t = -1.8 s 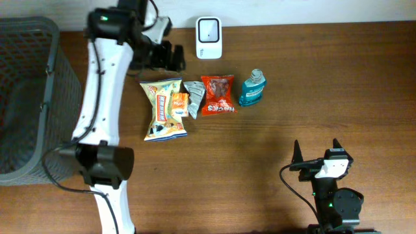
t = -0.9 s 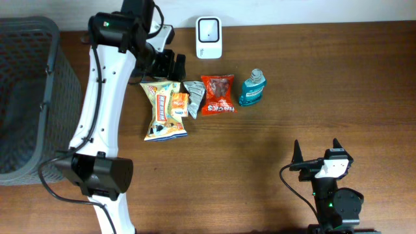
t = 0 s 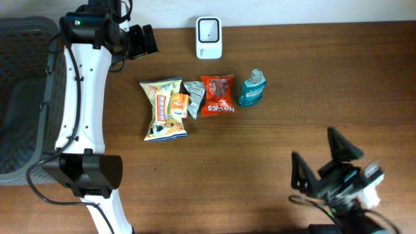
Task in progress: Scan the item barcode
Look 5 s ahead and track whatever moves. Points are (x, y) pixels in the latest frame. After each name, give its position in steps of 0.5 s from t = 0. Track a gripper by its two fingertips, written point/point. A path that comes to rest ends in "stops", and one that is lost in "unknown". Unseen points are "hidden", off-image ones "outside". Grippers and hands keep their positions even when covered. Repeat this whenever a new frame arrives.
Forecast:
teal mouthwash bottle: (252, 89) (252, 89) (252, 89) (252, 89) (252, 89) (252, 90) (253, 90) (247, 78) (212, 45) (209, 40) (206, 33)
robot's right gripper: (296, 154)/(327, 130) (276, 94)/(304, 86) (256, 99)/(282, 89) (246, 93)/(271, 79) (242, 89)/(265, 76) (242, 90)/(264, 78) (241, 87)/(261, 79) (243, 65)/(262, 64) (206, 32)/(219, 41) (227, 30)/(225, 49) (218, 27)/(214, 44)

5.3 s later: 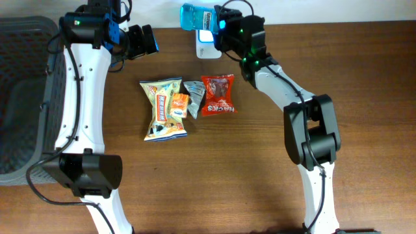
teal mouthwash bottle: (202, 19) (285, 18) (389, 107) hidden hidden hidden hidden hidden hidden (414, 98) (414, 98)
robot's right gripper: (215, 8)/(213, 26) (292, 1)/(296, 21) (411, 63)/outside outside outside outside (411, 141)/(411, 141) outside outside outside (305, 46)/(327, 57)

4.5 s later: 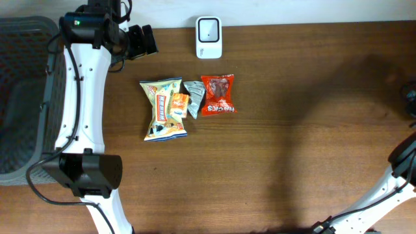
red snack packet: (218, 95) (218, 95) (218, 95) (220, 90) (226, 69) (249, 87) (263, 105) (262, 97) (243, 87) (215, 108) (252, 107)
robot's right gripper: outside (305, 46)/(327, 57) (208, 94)/(228, 90) (225, 93)/(225, 93) (234, 63)/(234, 63) (252, 88)/(263, 92) (241, 118)/(269, 108) (258, 107)/(266, 105) (235, 82)/(236, 82) (210, 110)/(212, 111) (276, 91)/(293, 100)

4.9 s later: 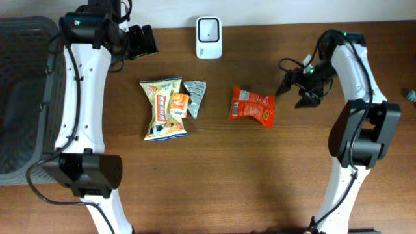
red snack packet: (252, 107) (251, 110) (251, 113) (251, 114) (249, 113) (250, 113) (253, 116) (252, 115) (245, 112) (244, 111) (235, 110)
robot's right gripper: (275, 96)/(292, 107) (249, 101)/(252, 102) (249, 105)/(250, 105) (236, 104)/(236, 104) (241, 115)/(242, 115) (254, 115)/(264, 116) (273, 108)/(302, 112) (260, 118)/(270, 120) (272, 89)/(272, 89) (257, 107)/(274, 111) (256, 113)/(256, 113)

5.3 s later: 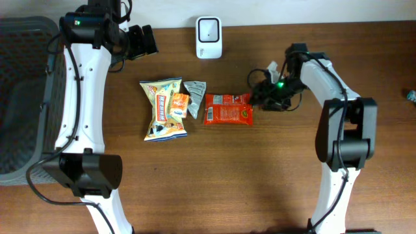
red snack packet: (229, 109) (234, 108) (255, 101) (288, 91) hidden (241, 112) (240, 112) (234, 101) (231, 91) stops
robot's right gripper: (250, 103)/(262, 108) (240, 108)/(241, 108) (270, 87)/(270, 87) (299, 87)/(300, 87) (245, 101)/(251, 100) (225, 99)/(253, 106) (233, 104)/(248, 119) (236, 100)/(240, 103) (232, 59)/(240, 62) (231, 83)/(248, 93) (221, 91)/(240, 100)

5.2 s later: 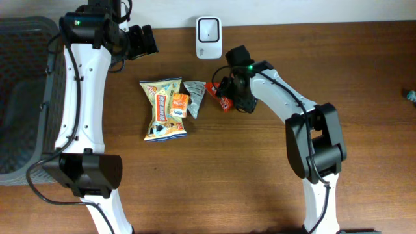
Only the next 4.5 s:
red snack packet: (229, 92) (228, 87) (229, 86) (239, 87) (236, 77) (234, 72) (234, 71) (232, 65) (222, 48) (213, 34)
robot's right gripper: (221, 96)/(242, 107) (222, 86)/(238, 95) (228, 82)/(244, 93) (243, 90)/(243, 90) (241, 60)/(241, 60) (235, 72)/(252, 71) (229, 73)/(245, 78) (239, 64)/(239, 64) (224, 31)/(224, 31) (215, 33)/(215, 33)

